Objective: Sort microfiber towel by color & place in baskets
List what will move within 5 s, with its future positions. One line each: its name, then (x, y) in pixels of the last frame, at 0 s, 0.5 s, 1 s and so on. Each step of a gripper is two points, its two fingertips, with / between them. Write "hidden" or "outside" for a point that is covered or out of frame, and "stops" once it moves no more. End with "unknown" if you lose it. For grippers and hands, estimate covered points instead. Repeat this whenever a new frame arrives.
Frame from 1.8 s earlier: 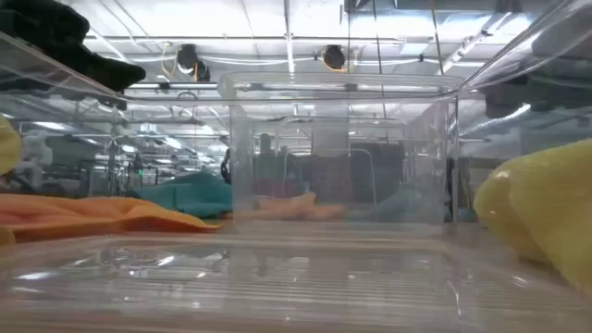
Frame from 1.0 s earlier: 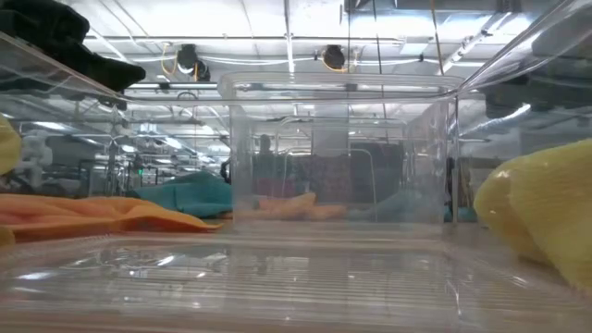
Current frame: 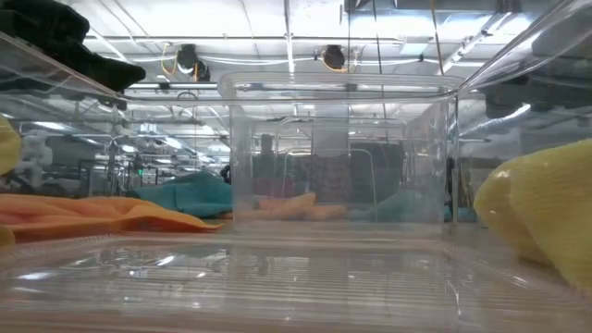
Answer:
robot's left gripper: (146, 75)/(143, 73) (146, 75)/(143, 73) (146, 75)/(143, 73) (146, 75)/(143, 73) (146, 75)/(143, 73) (146, 75)/(143, 73) (147, 76)/(145, 74) (149, 77)/(146, 75) (149, 77)/(147, 76) (146, 37)/(146, 36) outside
robot's right gripper: (471, 82)/(471, 82) (471, 82)/(471, 82) (471, 82)/(471, 82) (471, 82)/(471, 82) (471, 79)/(471, 79) (471, 71)/(471, 71) (469, 14)/(469, 14) outside outside outside outside

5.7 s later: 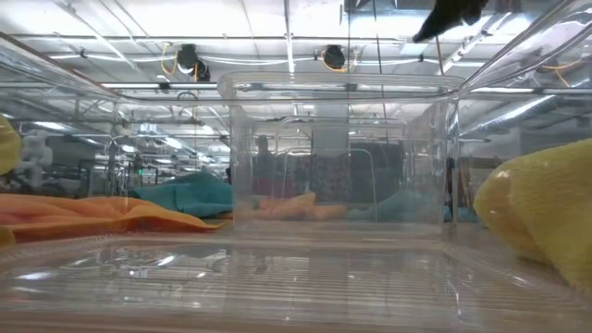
teal microfiber towel: (407, 208) (407, 208) (407, 208) (406, 209) (405, 190) (397, 121) (369, 51) (336, 41) (319, 39) (303, 39) (292, 28)
robot's left gripper: outside outside (266, 12)/(266, 11) (271, 26)/(271, 25) (270, 26)/(270, 26) (271, 27)/(271, 27) outside outside outside (304, 40)/(307, 55) outside
robot's right gripper: (412, 34)/(412, 34) (416, 113)/(416, 113) (414, 167)/(417, 167) (405, 210)/(414, 207) (411, 196)/(412, 196) (404, 108)/(404, 108) (394, 23)/(394, 23) (353, 6)/(353, 7) outside outside outside/(338, 2)

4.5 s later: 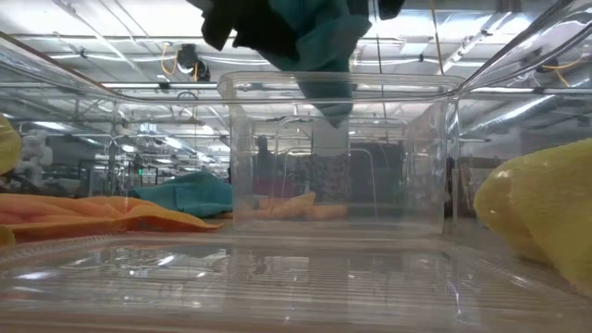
teal microfiber towel: (303, 39) (292, 28) (290, 23) (295, 23) (300, 23) (290, 26) (285, 23) (298, 19) (314, 15) (331, 11) (348, 6)
robot's left gripper: (304, 40)/(307, 55) outside (273, 10)/(273, 11) (281, 1)/(281, 1) outside outside outside outside outside outside outside
robot's right gripper: outside outside/(338, 2) outside outside outside outside outside outside outside outside outside

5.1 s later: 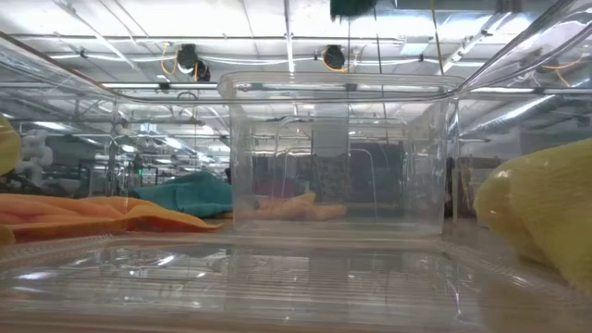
teal microfiber towel: (352, 4) (444, 11) (529, 60) (544, 91) (558, 122) (571, 152) (575, 163) (576, 167) hidden hidden hidden
robot's right gripper: outside outside (538, 50)/(537, 52) (567, 108)/(567, 108) (584, 157)/(585, 154) outside outside (586, 176)/(586, 176) (559, 142)/(559, 141) (550, 184)/(550, 184) (541, 185)/(541, 185)

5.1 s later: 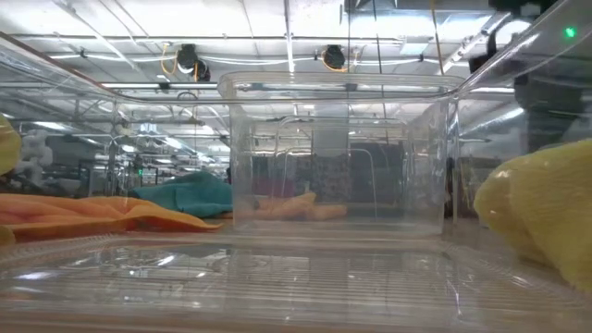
teal microfiber towel: (194, 195) (194, 195) (194, 195) (195, 197) (197, 199) (198, 201) (183, 162) (178, 106) (180, 73) (161, 55) (161, 45)
robot's left gripper: outside outside (190, 91)/(191, 98) (187, 145)/(192, 147) (186, 173)/(193, 179) (183, 202)/(185, 207) (185, 163)/(186, 164) (186, 70)/(186, 69) (191, 17)/(191, 16) outside outside
robot's right gripper: (534, 168)/(534, 168) (546, 102)/(546, 102) (515, 69)/(515, 69) (518, 78)/(518, 78) (515, 77)/(515, 77) (515, 77)/(515, 77) (496, 61)/(496, 61) outside outside outside outside

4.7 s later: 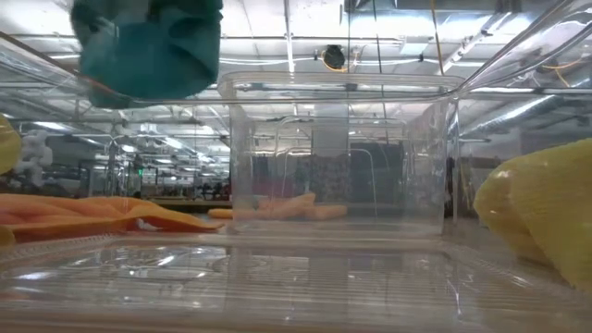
teal microfiber towel: (148, 46) (170, 44) (191, 42) (201, 46) (202, 54) (202, 58) (196, 58) (187, 29) hidden hidden hidden

